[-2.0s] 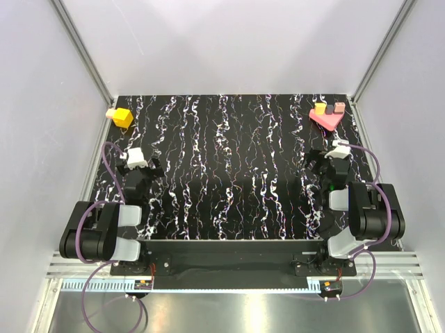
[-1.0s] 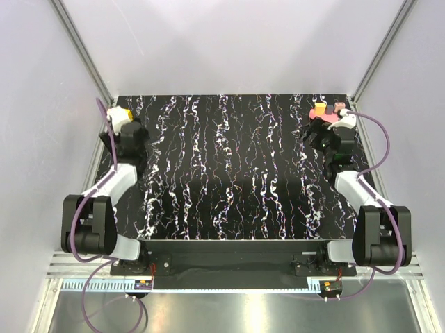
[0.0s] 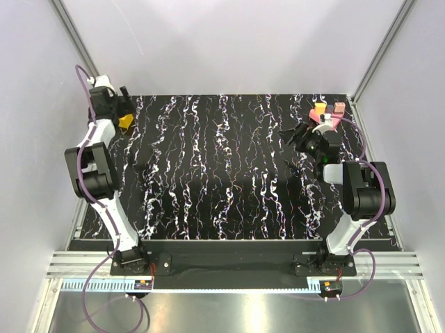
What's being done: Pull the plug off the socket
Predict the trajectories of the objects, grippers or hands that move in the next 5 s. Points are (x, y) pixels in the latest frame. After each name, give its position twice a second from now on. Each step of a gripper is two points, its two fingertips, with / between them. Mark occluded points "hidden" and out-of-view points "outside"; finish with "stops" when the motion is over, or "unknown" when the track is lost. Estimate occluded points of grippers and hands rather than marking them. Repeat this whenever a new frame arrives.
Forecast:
yellow cube socket: (123, 118) (123, 118) (123, 118) (123, 118) (123, 118) (124, 118) (124, 119) (125, 120) (130, 123) (141, 133) (188, 171)
robot's left gripper: (111, 113)/(131, 106) (105, 120)/(125, 116) (108, 114)/(127, 113) (111, 115)/(130, 113) (114, 112)/(132, 111) (112, 110)/(132, 111) (113, 114)/(132, 115) (114, 116)/(130, 117) (120, 117)/(133, 118) (132, 133)/(145, 131) (177, 169)/(191, 168)
robot's right gripper: (279, 132)/(292, 136) (273, 134)/(284, 135) (272, 133)/(282, 133) (272, 133)/(282, 133) (271, 133)/(281, 133) (271, 132)/(280, 132) (271, 133)/(279, 133) (271, 133)/(279, 133) (267, 132)/(277, 134) (239, 142)/(255, 142) (248, 167)/(265, 167)

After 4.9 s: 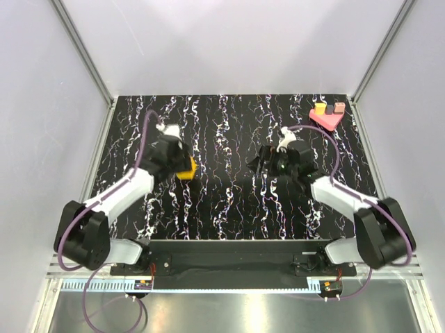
yellow cube socket: (186, 169) (205, 187) (209, 190) stops
robot's left gripper: (174, 165)/(189, 164) (196, 185)/(211, 184) (197, 188)/(214, 185) (187, 186)/(209, 183) (174, 187)/(188, 180) (179, 192)/(189, 185) (180, 191)/(189, 185) (185, 189)/(192, 183) (190, 193)/(194, 186) (192, 193)/(195, 187) (195, 191)/(197, 186)
robot's right gripper: (247, 165)/(264, 165) (254, 175)/(271, 174) (253, 180)/(270, 181) (246, 183)/(263, 183) (221, 180)/(226, 179) (215, 181)/(215, 181) (211, 187)/(211, 187) stops

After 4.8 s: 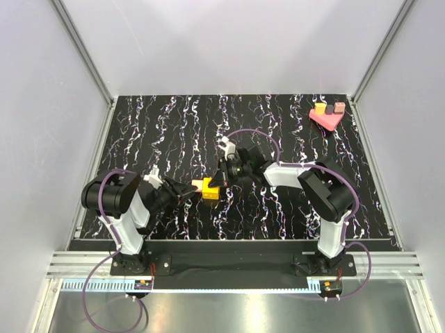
yellow cube socket: (211, 189) (211, 188) (211, 188) (211, 188) (211, 188) (211, 188) (211, 186) (210, 184) (209, 182) (205, 180) (206, 178)
small pink plug: (197, 186) (198, 185) (198, 185) (198, 185) (198, 185) (198, 184) (197, 183) (196, 181) (196, 179) (191, 178) (193, 176)
robot's left gripper: (194, 192)/(197, 187) (194, 189)/(196, 186) (192, 191)/(196, 183) (196, 189)/(200, 180) (194, 188)/(198, 180) (195, 186)/(197, 181) (193, 184)/(196, 180) (192, 182)/(194, 178) (192, 181)/(194, 177) (190, 180)/(192, 176) (188, 178)/(190, 175)
robot's right gripper: (209, 185)/(209, 185) (209, 185)/(209, 185) (209, 185)/(209, 185) (209, 185)/(209, 185) (209, 185)/(209, 185) (209, 184)/(209, 184) (209, 183)/(209, 183) (208, 181)/(208, 181) (208, 179)/(208, 179) (208, 177)/(208, 177) (211, 173)/(211, 173)

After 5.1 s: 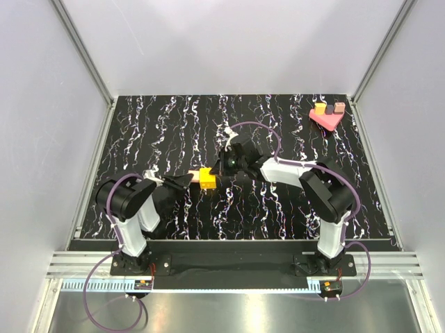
robot's right gripper: (212, 173)/(212, 173) (210, 175)/(221, 173) (220, 182)/(241, 180) (210, 170)/(232, 171) (205, 171)/(225, 172) (205, 172)/(222, 172) stops

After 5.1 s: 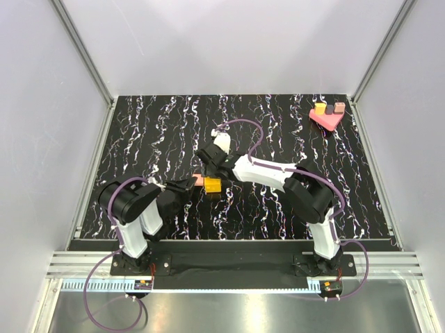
yellow cube socket: (213, 183) (213, 185) (226, 182) (226, 185) stops
small pink plug: (198, 180) (200, 180) (187, 180) (188, 177) (188, 172) (180, 164) (163, 153) (152, 150) (143, 154) (141, 156) (140, 156)
robot's left gripper: (194, 182)/(195, 177) (195, 182)/(195, 178) (183, 183)/(184, 178) (185, 179)/(186, 175) (185, 176)/(187, 172) (179, 167)/(181, 163) (156, 152)/(158, 148) (149, 153)/(150, 148) (139, 156)/(140, 151) (132, 163)/(137, 145) (140, 161)/(150, 144)
robot's right gripper: (208, 172)/(221, 172) (210, 172)/(223, 173) (222, 171)/(235, 171) (218, 175)/(231, 175) (214, 177)/(236, 175) (222, 166)/(245, 161) (232, 184)/(253, 177) (233, 180)/(255, 173) (234, 180)/(256, 173) (234, 180)/(255, 173) (241, 179)/(262, 174)

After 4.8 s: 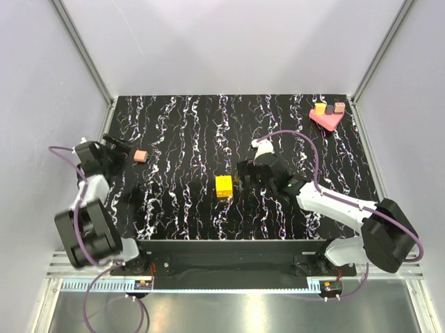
yellow cube socket: (224, 187) (224, 187) (224, 187) (224, 187) hidden hidden hidden (212, 185) (183, 182) (169, 179) (168, 178)
robot's left gripper: (129, 162)/(136, 144) (168, 150)/(182, 139) (199, 143)/(215, 141) (213, 157)/(234, 162) (221, 176)/(244, 179) (214, 181)/(236, 182) (218, 180)/(232, 181) (213, 180)/(227, 181) (169, 172)/(184, 171) (162, 171)/(176, 171) (156, 170)/(179, 170)
robot's right gripper: (238, 178)/(259, 173) (247, 176)/(268, 173) (287, 128)/(308, 137) (271, 174)/(291, 180) (287, 169)/(308, 177) (289, 169)/(311, 176) (287, 169)/(308, 177) (284, 169)/(305, 176) (284, 167)/(305, 174) (289, 149)/(309, 158) (319, 139)/(336, 152)

